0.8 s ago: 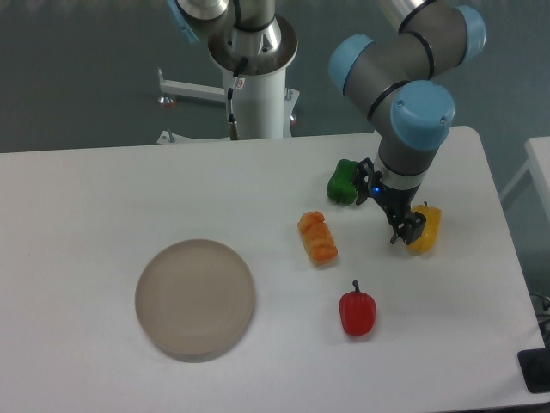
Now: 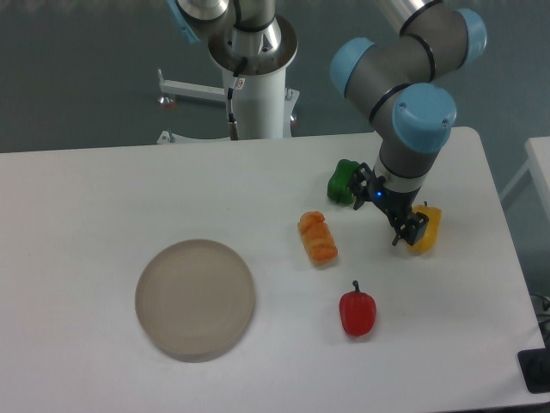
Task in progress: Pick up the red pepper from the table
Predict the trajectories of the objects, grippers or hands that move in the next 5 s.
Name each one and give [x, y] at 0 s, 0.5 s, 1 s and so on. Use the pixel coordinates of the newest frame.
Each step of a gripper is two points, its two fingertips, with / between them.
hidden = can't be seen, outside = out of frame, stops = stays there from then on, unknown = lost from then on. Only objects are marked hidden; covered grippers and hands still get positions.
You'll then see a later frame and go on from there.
red bell pepper: [357, 312] [357, 312] [357, 312] [357, 312] [356, 313] [359, 312] [365, 293] [373, 259] [385, 237] [389, 233] [389, 233]
gripper: [394, 239]/[361, 205] [390, 257]/[345, 234] [388, 298]/[339, 293] [394, 312]/[345, 307] [380, 310]/[334, 305] [364, 312]/[348, 310] [371, 296]/[356, 294] [378, 258]/[367, 252] [393, 242]/[385, 232] [397, 238]/[389, 228] [397, 239]/[389, 229]

